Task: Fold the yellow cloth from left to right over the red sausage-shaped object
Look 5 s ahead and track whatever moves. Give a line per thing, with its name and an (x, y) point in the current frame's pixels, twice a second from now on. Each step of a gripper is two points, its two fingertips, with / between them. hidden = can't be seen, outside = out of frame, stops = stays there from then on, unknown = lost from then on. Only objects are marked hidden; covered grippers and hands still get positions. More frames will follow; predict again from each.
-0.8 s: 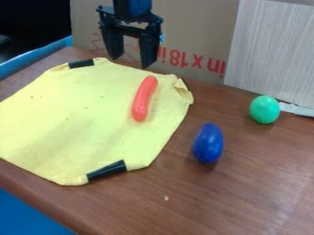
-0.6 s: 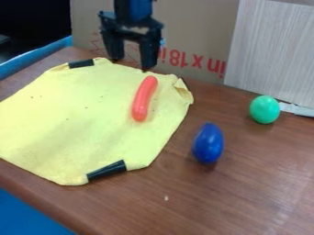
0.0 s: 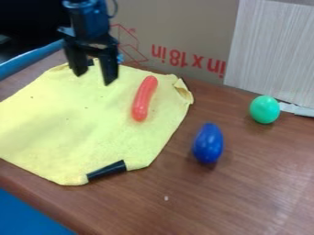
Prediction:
yellow cloth: (84, 118) (84, 118) (84, 118) (84, 118) (84, 118) (84, 118) (84, 118) (84, 118) (94, 118) (106, 118) (117, 117)
black robot gripper: (78, 76)/(107, 85) (38, 81)/(67, 91) (11, 95)/(39, 100) (0, 108)/(24, 112) (0, 117)/(16, 120) (0, 115)/(3, 117) (0, 121)/(0, 124) (0, 126)/(0, 127) (28, 111)/(31, 111) (63, 92)/(69, 91) (100, 81)/(108, 80)

